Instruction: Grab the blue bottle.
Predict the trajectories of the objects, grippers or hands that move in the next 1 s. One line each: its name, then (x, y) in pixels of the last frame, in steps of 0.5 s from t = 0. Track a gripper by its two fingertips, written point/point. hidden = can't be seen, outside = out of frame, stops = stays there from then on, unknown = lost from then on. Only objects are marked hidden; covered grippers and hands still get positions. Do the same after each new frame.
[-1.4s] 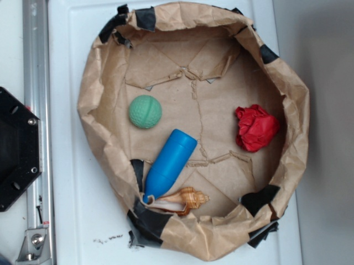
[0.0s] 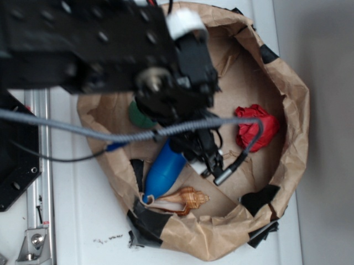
black robot gripper: (195, 163)/(155, 124) (188, 174)/(160, 150) (184, 168)/(163, 142)

